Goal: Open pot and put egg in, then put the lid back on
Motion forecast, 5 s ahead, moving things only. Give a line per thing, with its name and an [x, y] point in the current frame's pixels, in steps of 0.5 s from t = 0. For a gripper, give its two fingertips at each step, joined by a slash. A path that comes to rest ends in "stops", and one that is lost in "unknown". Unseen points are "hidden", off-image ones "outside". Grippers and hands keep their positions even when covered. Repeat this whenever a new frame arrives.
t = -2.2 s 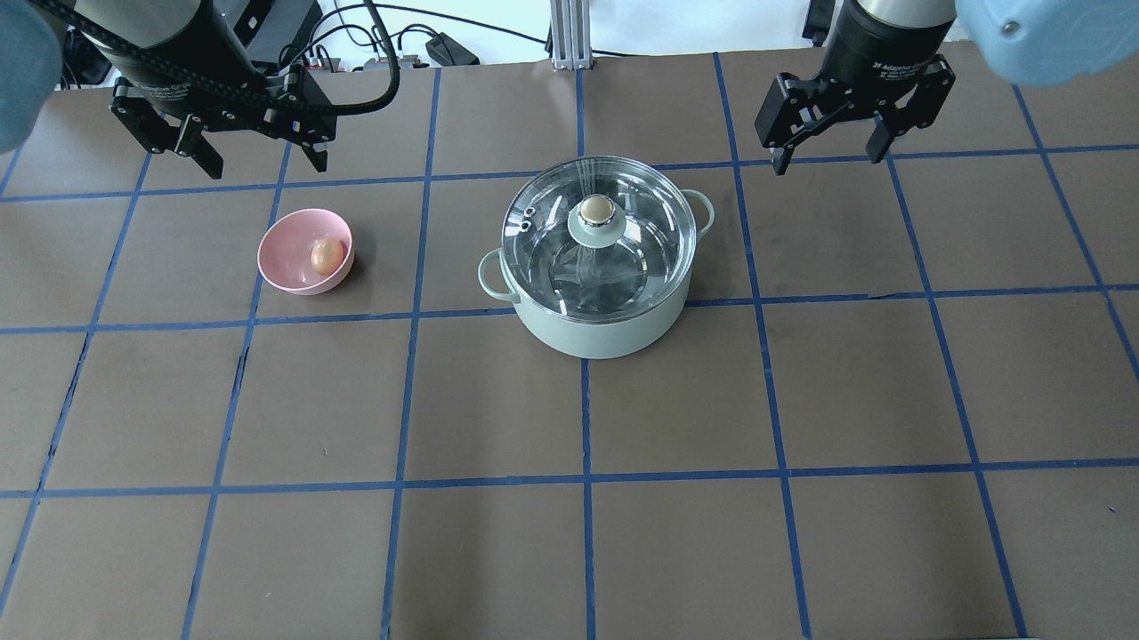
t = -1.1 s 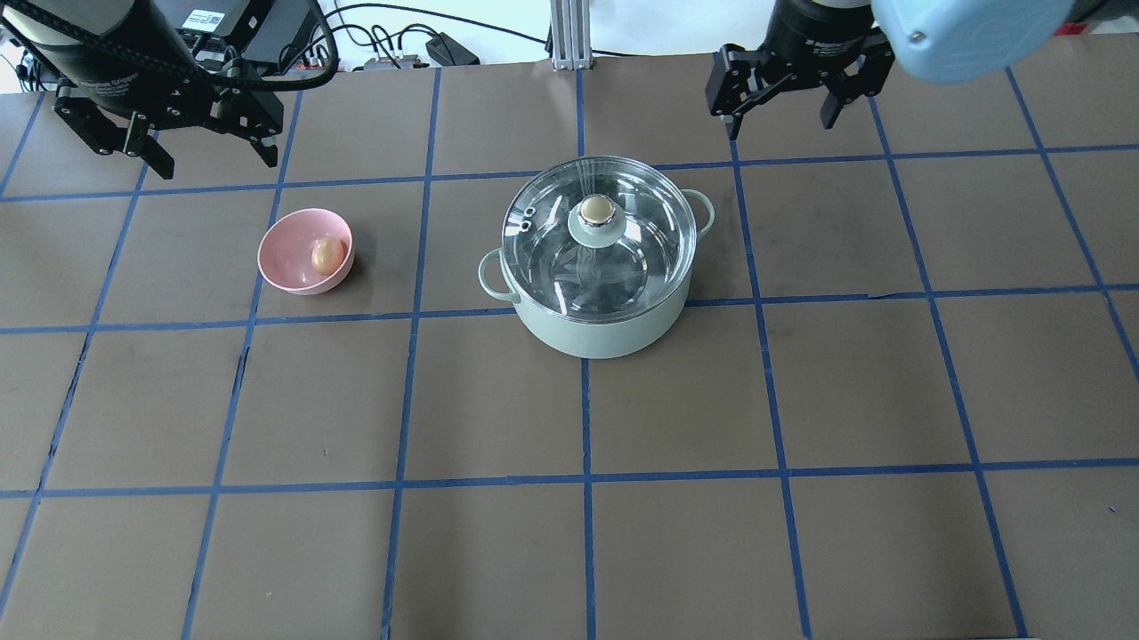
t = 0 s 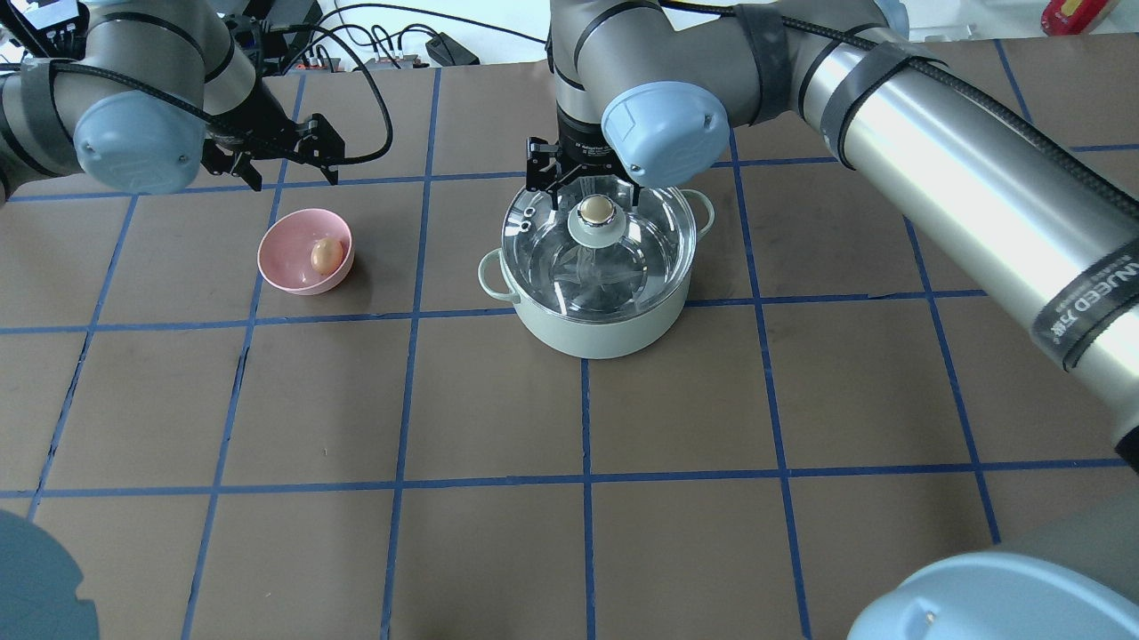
glass pot lid: [598, 236] [596, 236] [595, 229] [602, 217] [713, 184] [806, 161] [832, 157] [834, 160] [833, 164] stops
robot's left gripper: [260, 183]/[330, 176] [260, 206]/[325, 203] [256, 218]/[318, 216] [270, 234]/[329, 231] [277, 251]/[334, 248] [284, 264]/[340, 259] [288, 265]/[342, 260] [293, 263]/[341, 259] [304, 263]/[333, 260] stops
robot's right gripper: [545, 211]/[616, 206] [548, 230]/[612, 227] [553, 231]/[591, 231] [592, 193]/[633, 194] [702, 161]/[744, 158] [773, 147]/[814, 140] [796, 148]/[837, 139] [796, 150]/[837, 141] stops

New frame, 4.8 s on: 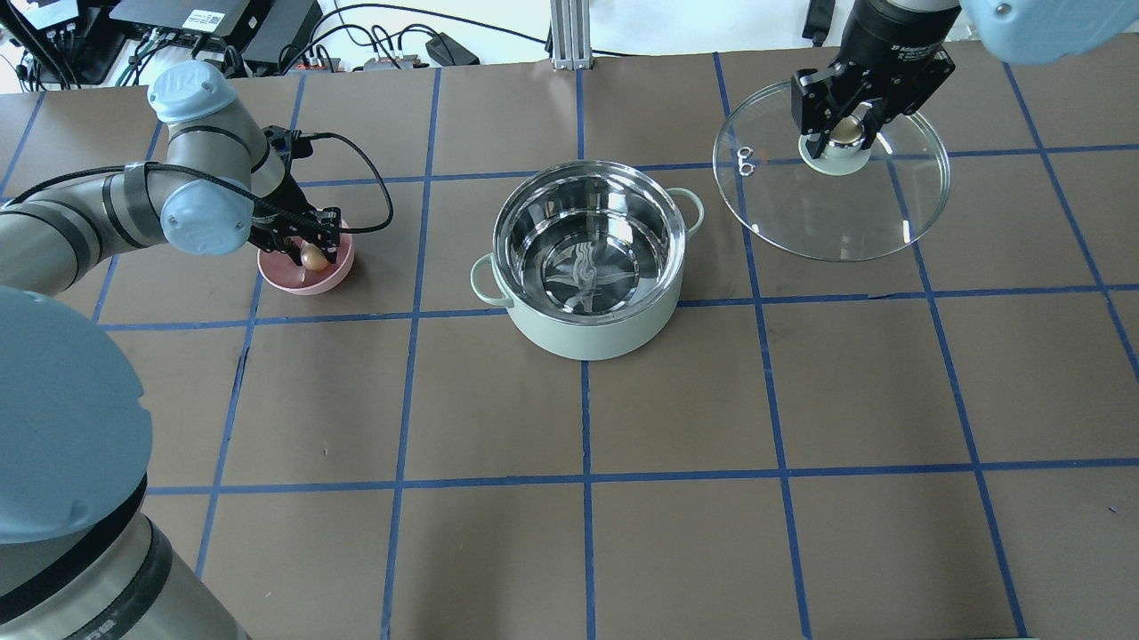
brown egg: [313, 256] [304, 247] [302, 214] [398, 193] [522, 199] [566, 222] [573, 239] [578, 249] [580, 247] [583, 252] [586, 256]
robot's left gripper: [303, 260]/[331, 258] [294, 251]/[323, 248] [285, 214]/[318, 211] [403, 194]/[438, 193] [506, 204]/[541, 203] [553, 226]/[587, 225] [559, 254]/[591, 254] [561, 256]/[593, 255] [565, 257]/[596, 255] stops

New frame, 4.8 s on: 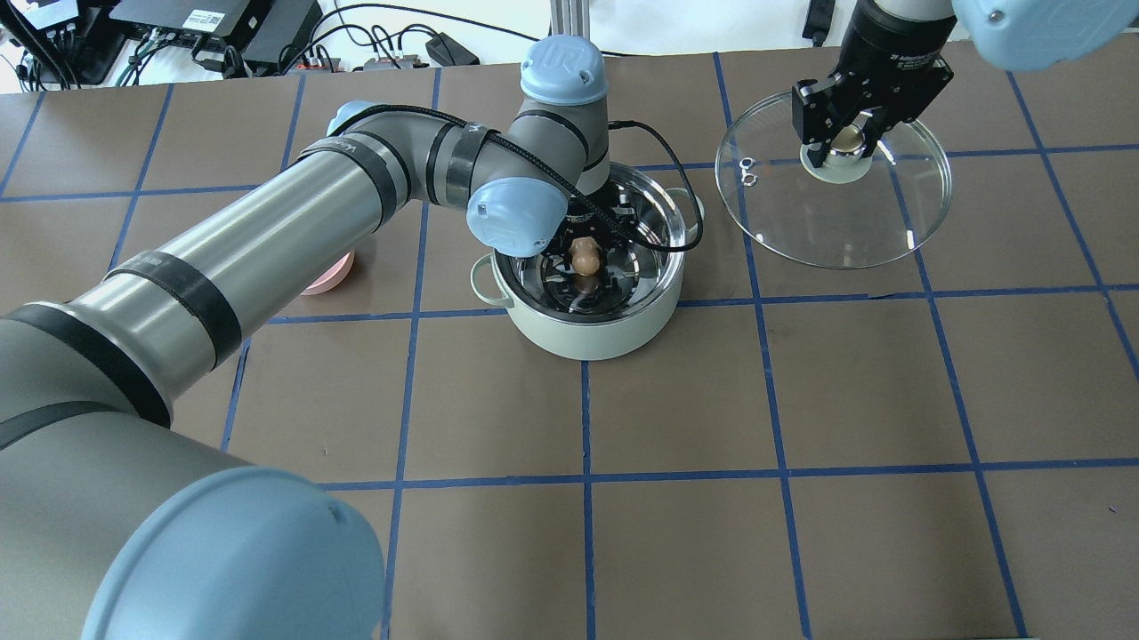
glass pot lid: [833, 178] [833, 178] [833, 178] [833, 179] [833, 180] [832, 176] [813, 174] [747, 179] [640, 202] [600, 222] [593, 230]
brown egg: [586, 256] [587, 257] [587, 258] [587, 258] [611, 251] [630, 247] [641, 245] stops
robot's left gripper: [568, 264]/[599, 260] [571, 262]/[602, 258] [570, 265]/[602, 260] [563, 263]/[609, 255] [559, 248]/[616, 238] [543, 196]/[614, 186] [409, 138]/[488, 131] [269, 122]/[354, 116] [204, 132]/[294, 129] [216, 163]/[308, 159] [239, 171]/[332, 167]
robot's right gripper: [795, 166]/[835, 157] [795, 166]/[835, 157] [795, 167]/[834, 157] [795, 168]/[834, 159] [795, 169]/[834, 159] [795, 167]/[835, 158] [785, 161]/[825, 151] [679, 176]/[720, 166] [591, 198]/[631, 190] [565, 213]/[604, 208] [559, 221]/[597, 216]

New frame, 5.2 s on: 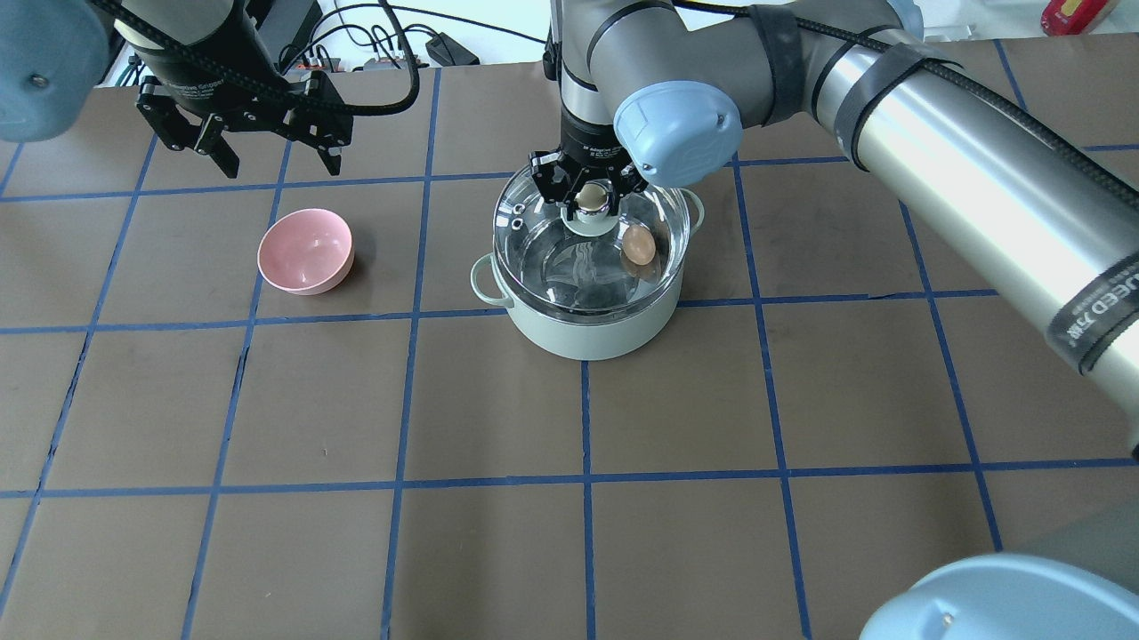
robot's right gripper: [558, 223]/[596, 218] [556, 224]/[594, 219] [558, 229]/[595, 224] [561, 234]/[598, 229] [561, 237]/[599, 231] [560, 233]/[599, 228] [559, 229]/[597, 224] [555, 238]/[593, 233] [549, 236]/[586, 231] [544, 226]/[613, 217] [570, 200]/[644, 192]

